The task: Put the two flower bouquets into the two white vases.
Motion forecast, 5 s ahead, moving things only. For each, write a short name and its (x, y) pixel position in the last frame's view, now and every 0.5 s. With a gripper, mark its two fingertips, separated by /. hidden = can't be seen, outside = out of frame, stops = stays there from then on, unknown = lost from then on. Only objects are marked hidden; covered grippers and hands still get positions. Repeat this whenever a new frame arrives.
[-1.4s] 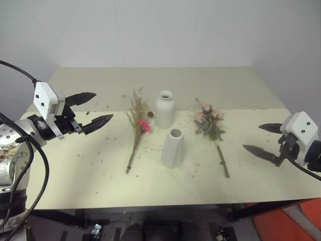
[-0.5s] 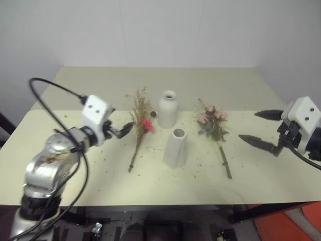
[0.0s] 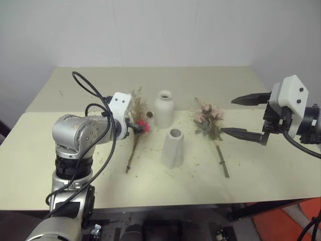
dried grass bouquet with bright pink flower: (138, 124) (139, 122) (141, 121) (114, 85) (89, 22) (113, 12) (134, 23) (150, 32) (163, 41) (171, 51) (173, 59)
pale pink rose bouquet: (211, 130) (212, 130) (214, 130) (215, 131) stops
left gripper: (127, 118)/(144, 130) (129, 127)/(142, 134) (132, 136)/(139, 139) (116, 106)/(121, 107) (110, 45)/(113, 44) (137, 32)/(139, 31) (152, 46)/(155, 45) (165, 59)/(168, 58) (171, 72)/(175, 71) (173, 78)/(180, 79) (164, 79)/(179, 88)
right gripper: (231, 102)/(221, 129) (228, 104)/(218, 132) (225, 105)/(216, 134) (226, 106)/(216, 135) (230, 102)/(216, 129) (237, 109)/(219, 131) (240, 108)/(221, 130) (246, 108)/(224, 130) (251, 110)/(227, 130) stops

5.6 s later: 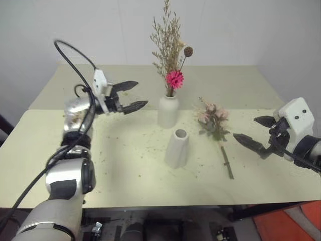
dried grass bouquet with bright pink flower: (170, 61) (167, 61) (167, 61) (164, 61) (162, 60) stops
pale pink rose bouquet: (215, 130) (213, 130) (213, 130) (219, 116) (253, 53) (232, 24) (213, 30) (199, 40) (198, 47) (196, 43) (197, 38)
left gripper: (139, 83)/(148, 101) (144, 90)/(138, 123) (140, 110)/(134, 139) (132, 107)/(130, 136) (113, 113)/(115, 140) (103, 123)/(105, 149) (100, 123)/(104, 149) (98, 123)/(104, 148) (98, 121)/(105, 147) stops
right gripper: (254, 119)/(233, 134) (236, 132)/(220, 142) (223, 137)/(210, 145) (224, 130)/(220, 133) (245, 82)/(240, 89) (221, 52)/(217, 52) (199, 66)/(195, 68) (185, 80)/(181, 81) (184, 85)/(181, 86) (183, 81)/(179, 82) (184, 77)/(180, 78)

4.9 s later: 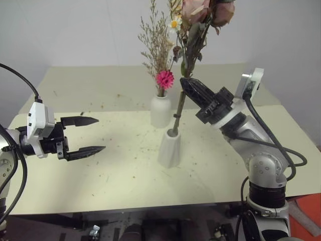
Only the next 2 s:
pale pink rose bouquet: (196, 38) (198, 37) (191, 50) (186, 61) (189, 71)
right gripper: (184, 78)/(180, 79) (185, 76)/(181, 77) (181, 88)/(177, 89) (178, 99)/(174, 100) (183, 107)/(173, 111)

